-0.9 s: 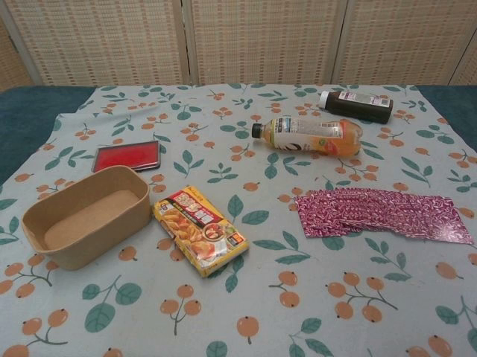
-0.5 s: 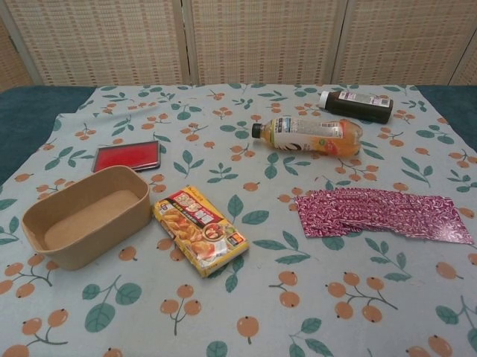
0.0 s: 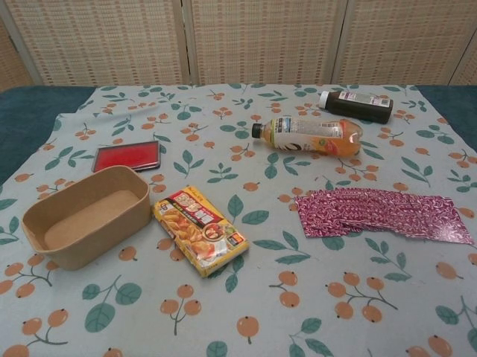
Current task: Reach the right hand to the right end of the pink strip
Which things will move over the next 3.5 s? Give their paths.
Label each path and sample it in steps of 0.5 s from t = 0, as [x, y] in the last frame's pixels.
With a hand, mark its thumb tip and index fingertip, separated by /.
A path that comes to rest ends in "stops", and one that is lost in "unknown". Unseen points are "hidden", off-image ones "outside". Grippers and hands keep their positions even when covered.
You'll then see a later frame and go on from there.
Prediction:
robot hand with orange fingertips: outside outside [453, 225]/[449, 221] [455, 222]/[452, 219] outside outside outside [446, 217]/[441, 214]

